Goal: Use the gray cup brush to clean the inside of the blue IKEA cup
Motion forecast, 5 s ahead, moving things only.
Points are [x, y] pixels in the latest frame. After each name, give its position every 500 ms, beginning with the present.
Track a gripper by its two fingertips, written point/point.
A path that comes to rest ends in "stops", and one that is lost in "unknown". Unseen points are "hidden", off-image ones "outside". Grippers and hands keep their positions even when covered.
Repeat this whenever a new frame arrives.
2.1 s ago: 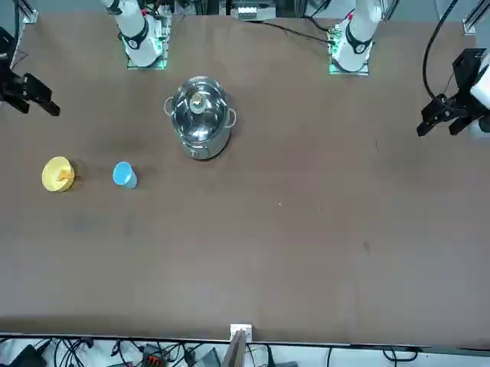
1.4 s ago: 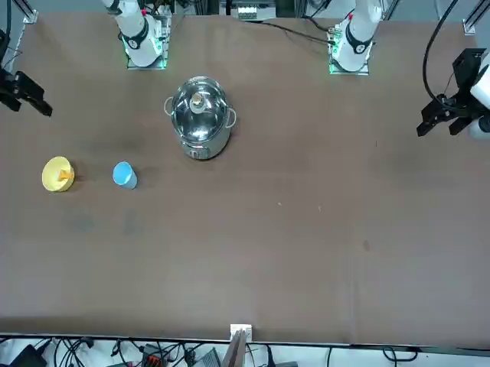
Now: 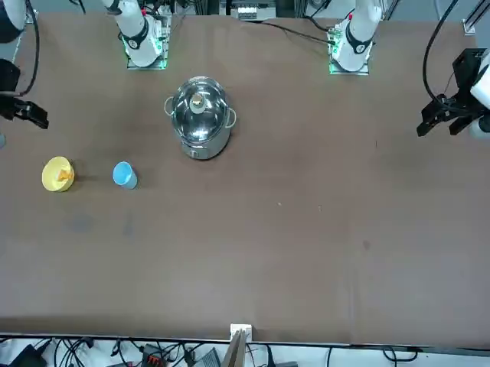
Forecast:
left gripper: [46, 128]/[32, 121] [63, 149]/[56, 145] [80, 170]/[70, 167] [79, 178]/[69, 173] [70, 177]/[61, 169] stops

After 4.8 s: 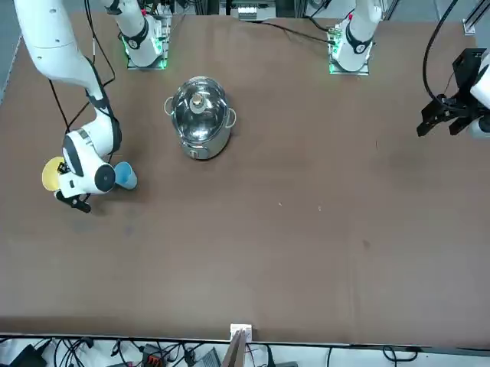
small orange cup brush: hidden hidden hidden hidden [68, 178] [89, 171] [114, 169] [121, 171] [119, 171] hidden hidden
left gripper: [67, 176]/[63, 171] [67, 176]/[63, 171] [65, 177]/[60, 172] [64, 179]/[60, 174] [65, 184]/[66, 178] [85, 178]/[88, 171] [109, 174]/[112, 167] [117, 174]/[119, 167] [118, 175]/[120, 169] [120, 179]/[122, 173] [124, 181]/[125, 175]

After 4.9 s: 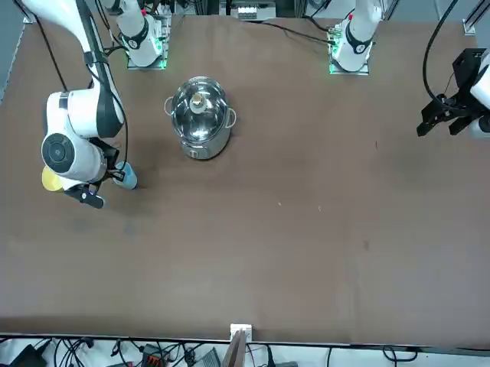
left gripper: [122, 180]/[124, 174] [127, 181]/[129, 175] [125, 176]/[128, 170] [122, 176]/[124, 170] [121, 181]/[124, 175] [124, 183]/[127, 177] [128, 184]/[130, 178] [130, 183]/[132, 177] [127, 184]/[129, 178] [125, 186]/[128, 180] [130, 189]/[132, 183]

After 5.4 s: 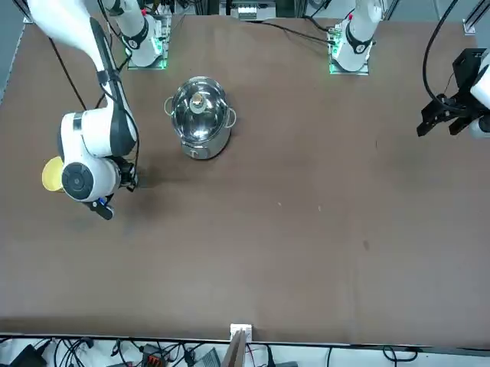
left gripper: [132, 190]/[135, 184] [131, 186]/[133, 180] [127, 186]/[129, 180] [128, 190]/[130, 183] [129, 193]/[132, 187] [127, 193]/[129, 187] [113, 187]/[116, 180] [85, 181]/[87, 175] [72, 181]/[74, 175] [67, 180]/[69, 174] [65, 178]/[67, 172]

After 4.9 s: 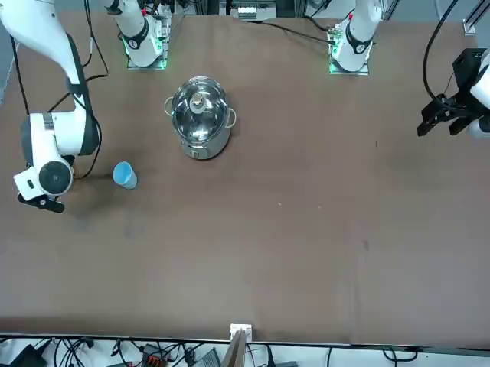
left gripper: [65, 178]/[67, 172] [65, 178]/[67, 172] [64, 179]/[66, 173] [64, 180]/[66, 173] [64, 180]/[66, 174] [69, 182]/[64, 173] [76, 185]/[66, 173] [89, 190]/[79, 174] [93, 192]/[82, 173] [88, 192]/[73, 171] [76, 179]/[58, 169]

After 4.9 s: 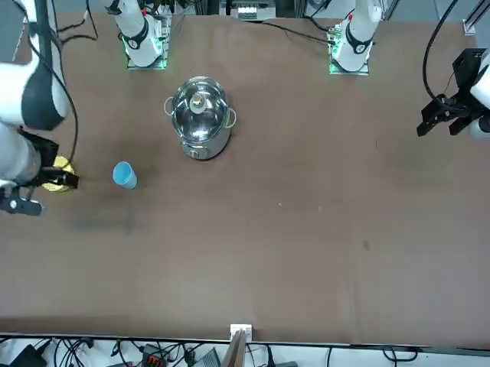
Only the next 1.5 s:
left gripper: [77, 183]/[61, 171] [72, 167]/[47, 162] [64, 144]/[33, 138] [57, 125]/[24, 120]

